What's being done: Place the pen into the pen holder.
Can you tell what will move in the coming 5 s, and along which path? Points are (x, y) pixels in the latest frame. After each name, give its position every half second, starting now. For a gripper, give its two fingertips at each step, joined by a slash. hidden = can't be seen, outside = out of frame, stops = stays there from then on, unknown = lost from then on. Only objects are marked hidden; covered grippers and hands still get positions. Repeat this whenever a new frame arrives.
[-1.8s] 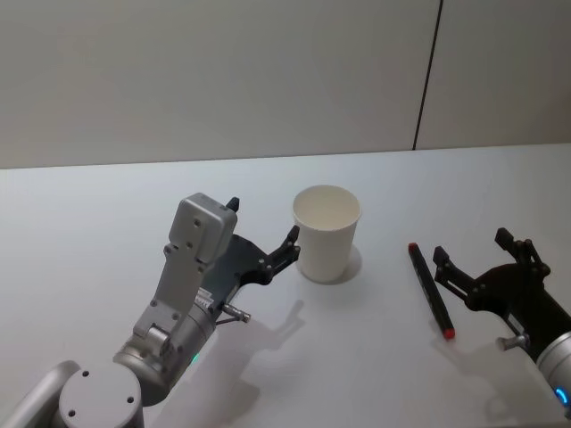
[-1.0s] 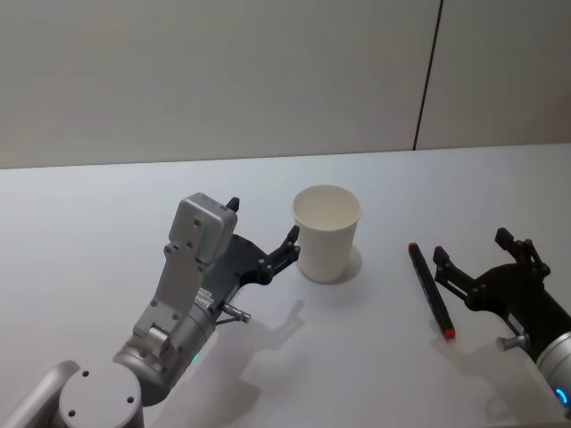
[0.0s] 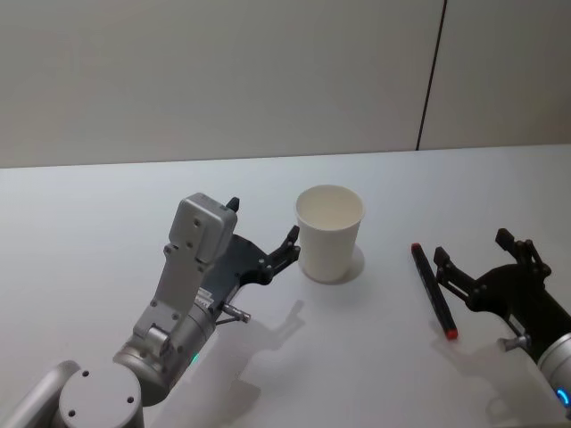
robot's right gripper: (439, 255)/(498, 236) (441, 256)/(499, 238) (440, 257)/(497, 240) (437, 254)/(492, 238) (436, 250)/(489, 235) (434, 250)/(485, 237) (424, 250)/(474, 239) (415, 252)/(464, 242) (403, 254)/(451, 244) (394, 256)/(442, 245) (393, 259)/(440, 247)

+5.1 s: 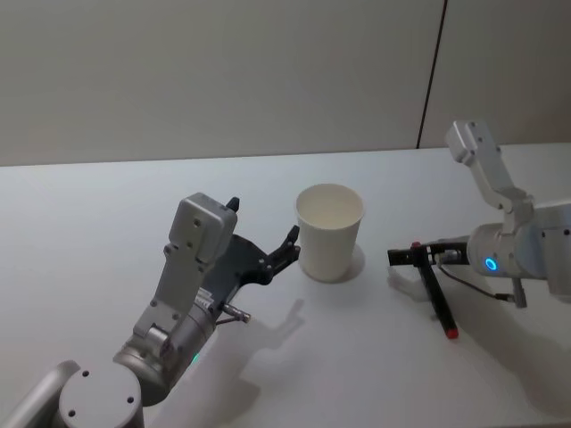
black marker with red ends: (432, 291) (432, 291) (432, 291) (432, 291) (437, 289) (438, 276) (434, 248) (433, 216) (427, 180) (414, 144) (388, 123)
robot's right gripper: (393, 259)/(440, 247) (394, 261)/(442, 247) (395, 261)/(440, 247) (404, 260)/(428, 252) (414, 260)/(423, 257) (412, 247)/(420, 244) (409, 214)/(418, 211) (409, 181)/(418, 177) (405, 144)/(415, 139) (392, 105)/(402, 99) (363, 83)/(373, 76)

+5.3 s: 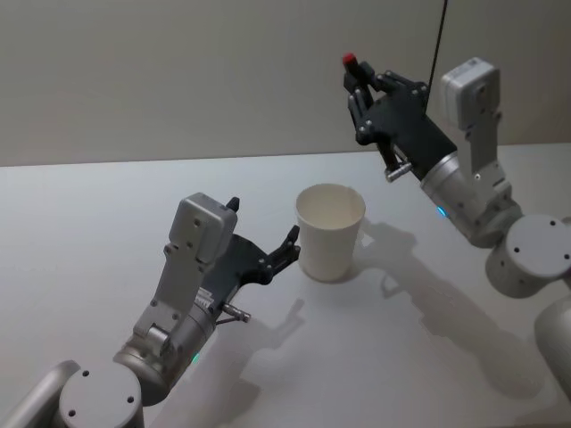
black marker with red ends: (372, 118) (351, 128) (336, 141) (332, 149) (333, 153) (332, 186) (329, 225) (327, 232) stops
robot's right gripper: (349, 79)/(359, 72) (326, 87)/(335, 81) (310, 102)/(320, 96) (309, 112)/(318, 106) (312, 116)/(322, 110) (300, 119)/(330, 100) (290, 126)/(342, 92) (308, 130)/(361, 98) (345, 146)/(399, 116) (383, 174)/(438, 145) (407, 205)/(463, 176)

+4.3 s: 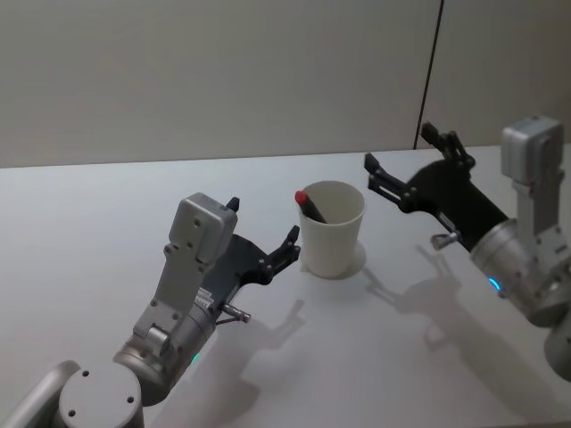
robot's left gripper: (234, 206)/(291, 234) (234, 206)/(291, 234) (234, 206)/(291, 234) (234, 206)/(291, 234) (232, 207)/(289, 234) (211, 219)/(269, 242) (190, 243)/(245, 266) (180, 267)/(234, 288) (173, 279)/(226, 296) (165, 286)/(218, 301) (159, 293)/(212, 306)
robot's right gripper: (368, 161)/(423, 131) (399, 193)/(454, 165) (419, 218)/(475, 191) (428, 229)/(485, 202) (431, 232)/(487, 206) stops

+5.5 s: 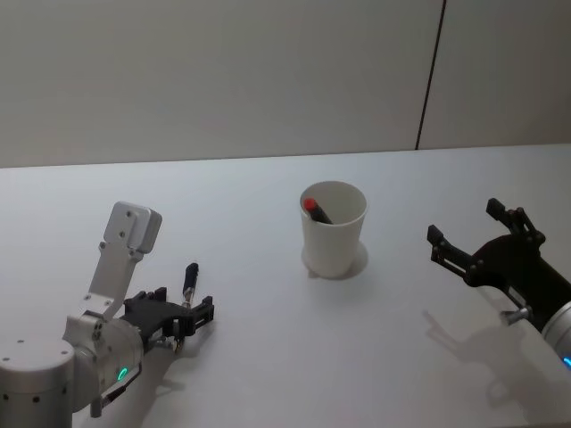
clear pen with black grip: (185, 307) (185, 307) (185, 305) (182, 295) (175, 264) (169, 223) (195, 190) (237, 180) (282, 188) (320, 202) (350, 218)
robot's left gripper: (161, 297)/(206, 308) (172, 303)/(192, 308) (177, 307)/(186, 309) (176, 303)/(184, 304) (162, 269)/(171, 270) (156, 228)/(165, 230) (183, 195)/(192, 198) (227, 185)/(235, 190) (270, 192)/(278, 197) (308, 207)/(315, 214) (336, 222)/(343, 230)

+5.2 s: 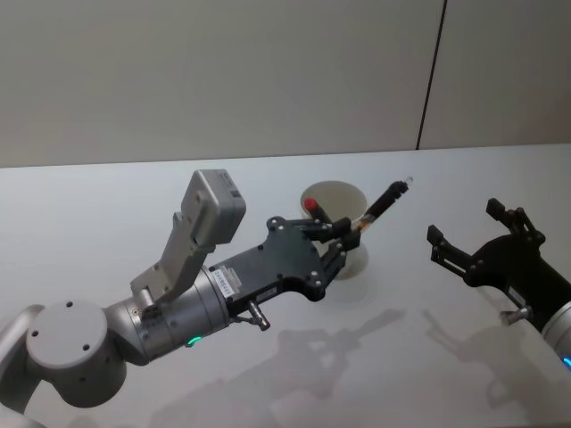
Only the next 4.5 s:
clear pen with black grip: (361, 225) (376, 235) (381, 239) stops
robot's left gripper: (346, 229)/(353, 238) (361, 240)/(367, 248) (366, 243)/(372, 252) stops
robot's right gripper: (431, 234)/(488, 207) (431, 234)/(488, 207) (431, 234)/(488, 207) (435, 237)/(491, 209) (442, 243)/(497, 216) (452, 255)/(501, 230) (471, 250)/(512, 231) (464, 229)/(499, 218) (429, 222)/(464, 215) (406, 220)/(440, 218)

